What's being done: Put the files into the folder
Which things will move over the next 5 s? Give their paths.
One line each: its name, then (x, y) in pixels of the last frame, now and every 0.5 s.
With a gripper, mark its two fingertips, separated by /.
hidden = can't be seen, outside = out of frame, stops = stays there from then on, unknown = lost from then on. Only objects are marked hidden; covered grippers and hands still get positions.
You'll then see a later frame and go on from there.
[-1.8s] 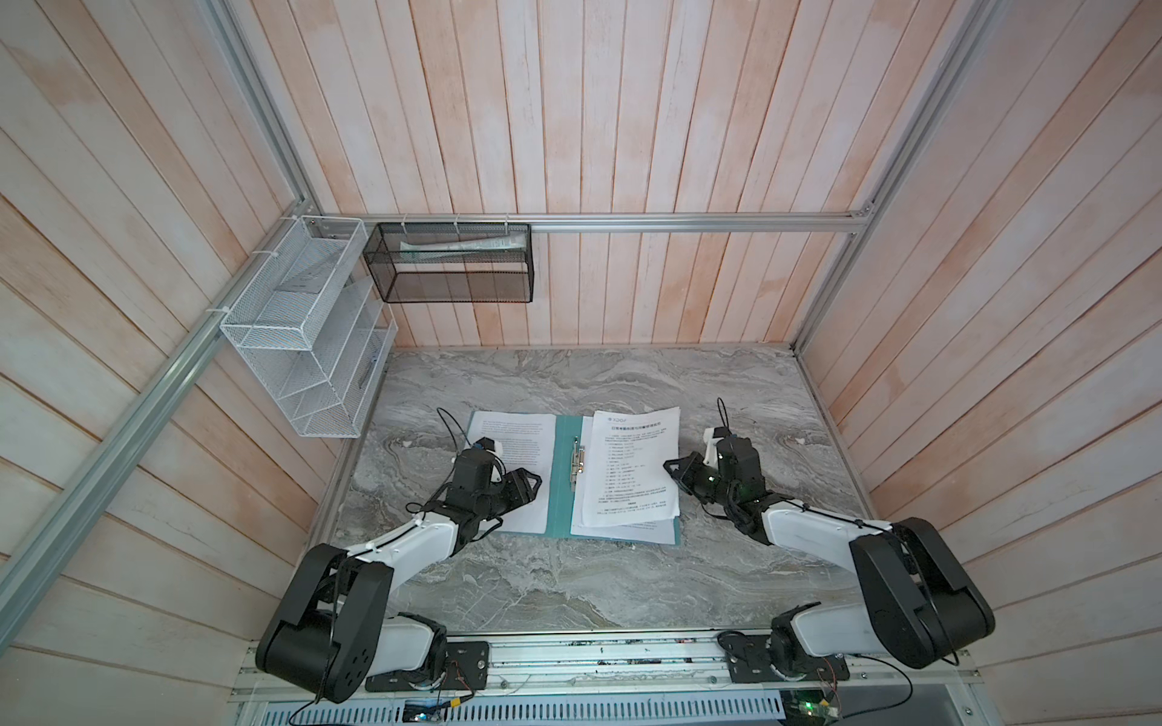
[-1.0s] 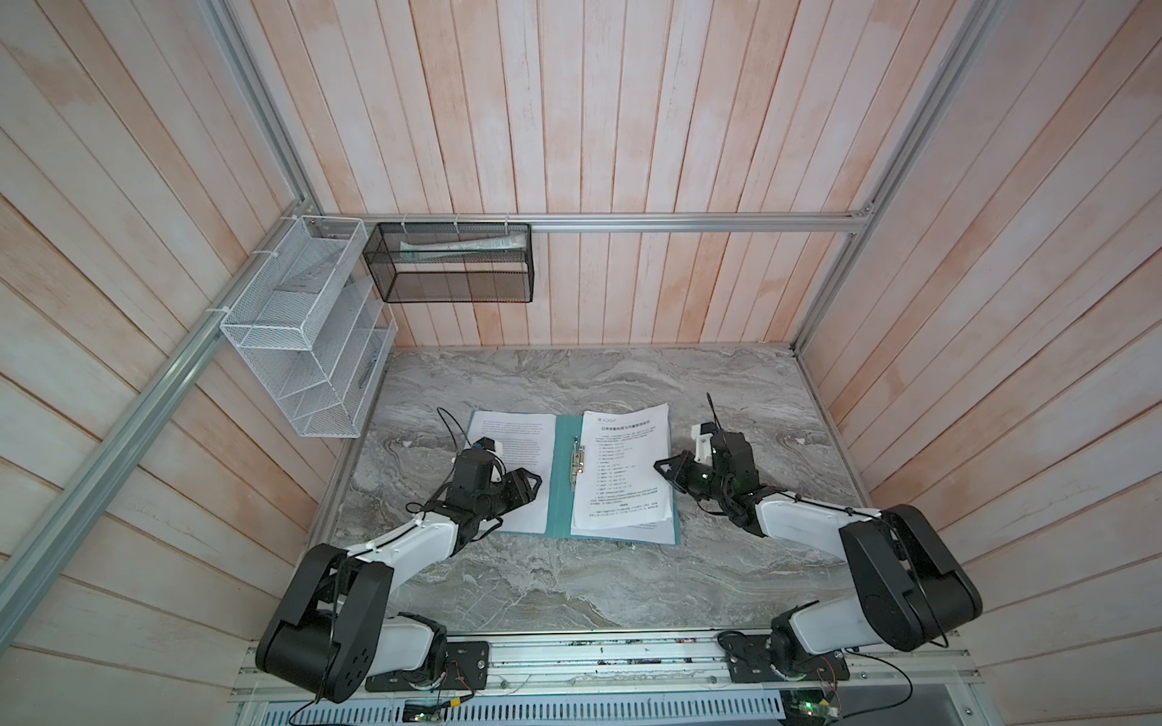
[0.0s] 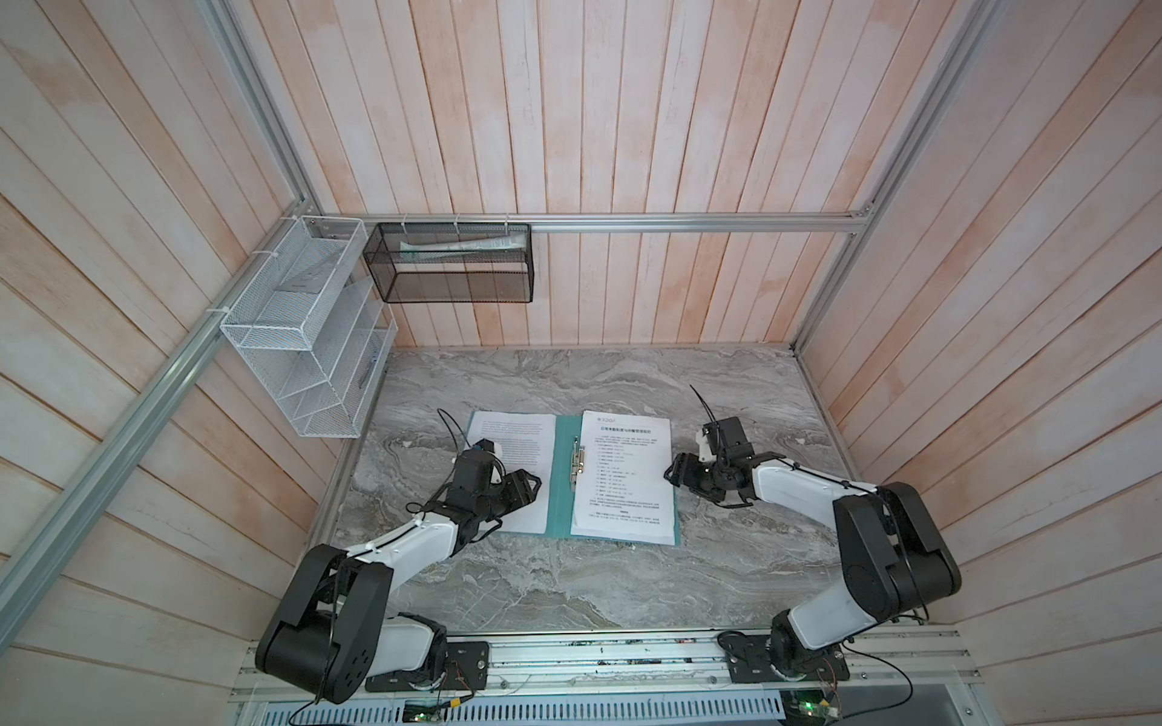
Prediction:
robot's left gripper: (518, 492)/(540, 482) (517, 491)/(539, 481) (516, 492)/(538, 481) (523, 463)/(546, 454) (545, 427)/(566, 423) (554, 397)/(574, 393) (570, 386)/(588, 386) (587, 390)/(604, 392) (583, 394)/(604, 399) (578, 399)/(598, 406) (579, 404)/(598, 412)
robot's right gripper: (666, 474)/(690, 485) (656, 469)/(675, 479) (651, 455)/(667, 465) (660, 417)/(677, 425) (640, 429)/(656, 435) (618, 377)/(634, 380) (623, 384)/(641, 386) (627, 385)/(644, 387) (632, 393)/(649, 395) (644, 410)/(664, 412) (660, 429)/(680, 432)

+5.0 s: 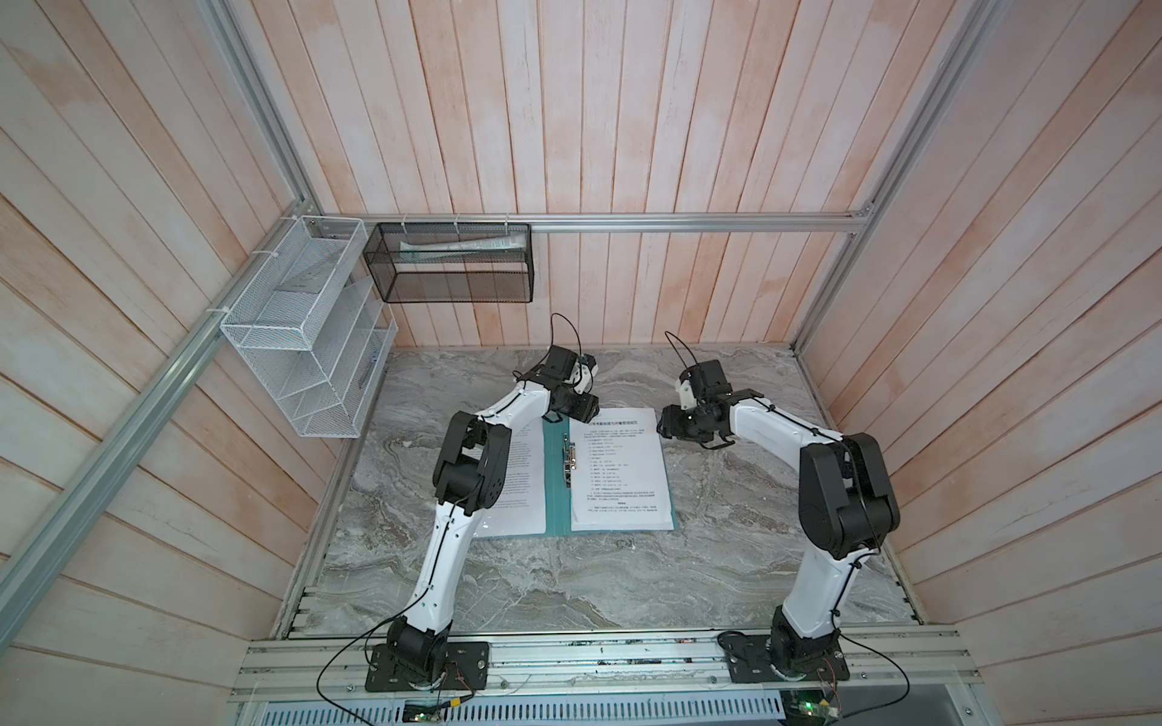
robot's left gripper: (579, 404)/(598, 412) (577, 406)/(596, 415) (557, 401)/(584, 409) (557, 388)/(585, 394) (552, 421)/(579, 423) (559, 432)/(582, 432) (563, 438)/(584, 437) (566, 435)/(586, 434) (571, 435)/(587, 433) (555, 442)/(575, 441) (477, 448)/(501, 435)
robot's right gripper: (659, 428)/(679, 431) (655, 435)/(675, 440) (645, 446)/(663, 450) (641, 447)/(660, 451) (652, 416)/(671, 421) (642, 445)/(659, 451) (642, 444)/(658, 450) (642, 444)/(658, 450) (640, 445)/(656, 451) (629, 440)/(643, 444) (592, 445)/(603, 450)

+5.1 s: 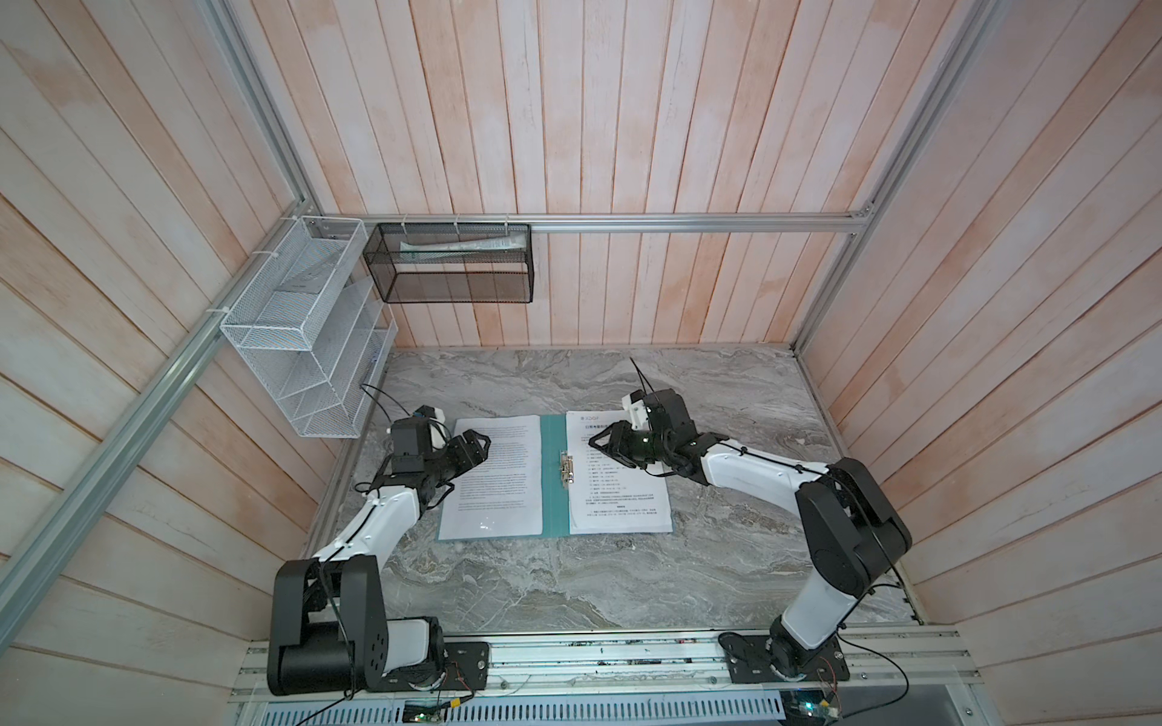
teal folder: (557, 476) (557, 476) (557, 476) (569, 473) (584, 471) (594, 470) stops
printed paper sheet with heading: (616, 472) (616, 472) (616, 472) (628, 469) (643, 466) stops
robot's left gripper: (461, 457)/(488, 440) (440, 481)/(466, 459) (436, 490)/(463, 468) (447, 486)/(473, 466) (478, 488)/(505, 470) (485, 469)/(508, 454) (517, 477)/(536, 466) (522, 488)/(540, 478) stops
robot's right gripper: (590, 441)/(600, 447) (583, 442)/(591, 448) (580, 445)/(589, 452) (580, 445)/(587, 451) (595, 440)/(603, 446) (605, 445)/(609, 448) (607, 455)/(610, 458) (602, 461)/(605, 464) (597, 466)/(600, 469) (596, 462)/(599, 465) (593, 458)/(597, 462)

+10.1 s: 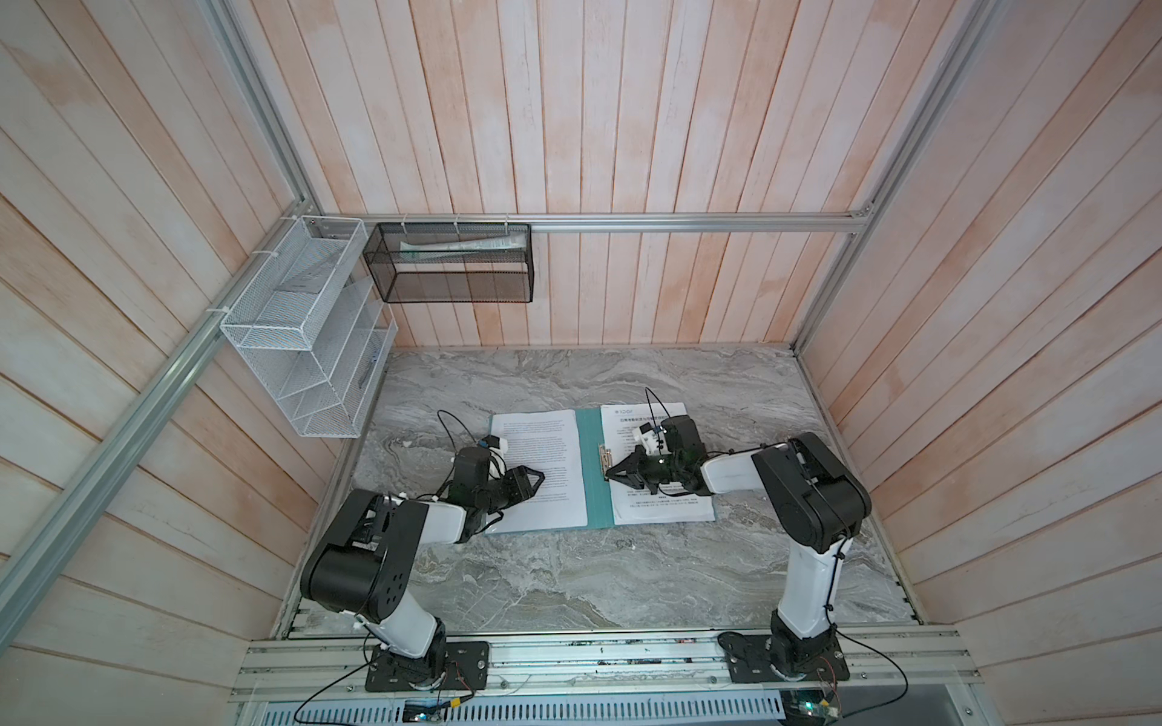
printed paper sheet with heading: (654, 465) (652, 458) (638, 445) (634, 443) (638, 457) (649, 469) (650, 470) (649, 472) (651, 471) (662, 467) (665, 466)
robot's left gripper: (527, 484)/(543, 477) (528, 484)/(544, 476) (530, 479)/(545, 473) (532, 475)/(546, 469) (532, 474)/(549, 468) (522, 472)/(547, 462) (485, 466)/(511, 453) (484, 476)/(509, 460) (488, 481)/(511, 465) (486, 484)/(509, 468) (485, 506)/(511, 490)

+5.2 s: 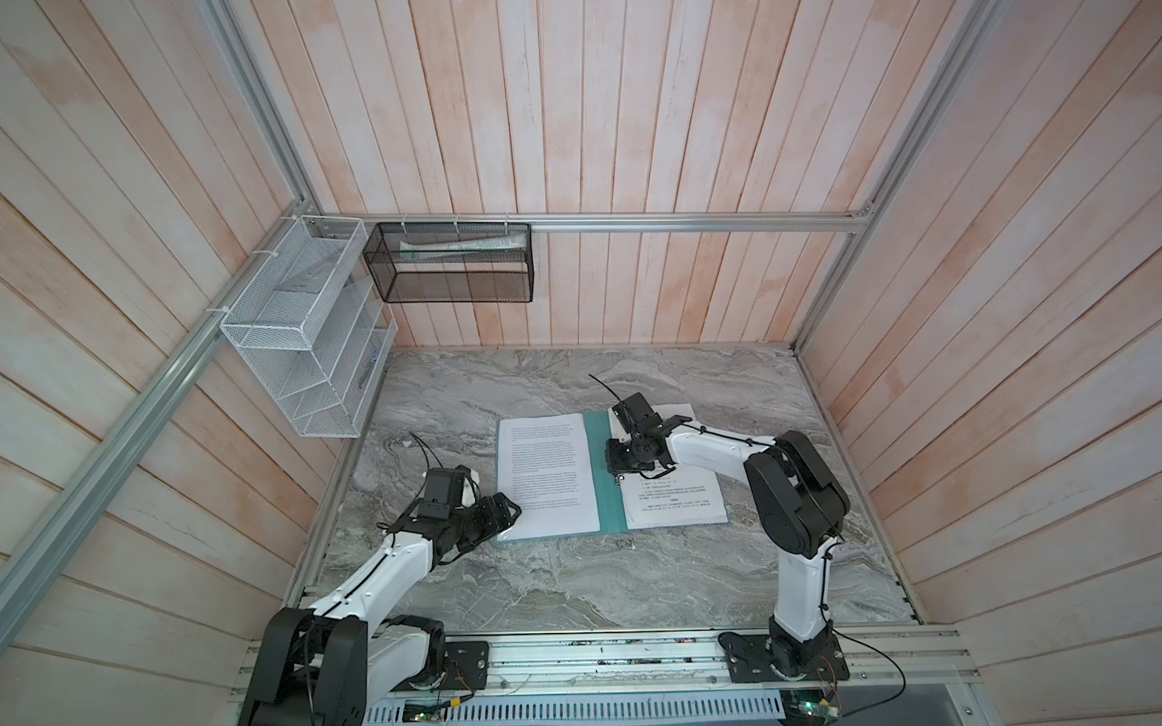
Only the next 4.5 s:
teal folder: (606, 472) (605, 474) (604, 474) (599, 472) (601, 470) (608, 471) (621, 475) (631, 475) (637, 473) (643, 483)
printed paper sheet with heading: (665, 466) (663, 466) (662, 465) (653, 467) (648, 469) (643, 476) (644, 488) (647, 492) (648, 489) hidden
robot's left gripper: (492, 528)/(519, 511) (493, 529)/(519, 511) (497, 524)/(518, 506) (511, 495)/(525, 481) (522, 481)/(535, 470) (542, 464)/(554, 457) (572, 438)/(585, 433) (599, 439)/(615, 435) (619, 445)/(635, 441) (617, 453)/(636, 450)
robot's right gripper: (610, 465)/(612, 465) (608, 466)/(610, 466) (607, 465)/(609, 465) (599, 467)/(600, 467) (595, 469)/(596, 469) (587, 475)/(589, 475) (582, 483)/(587, 485) (602, 447)/(610, 454) (671, 450)/(682, 462) (711, 467)/(724, 484)

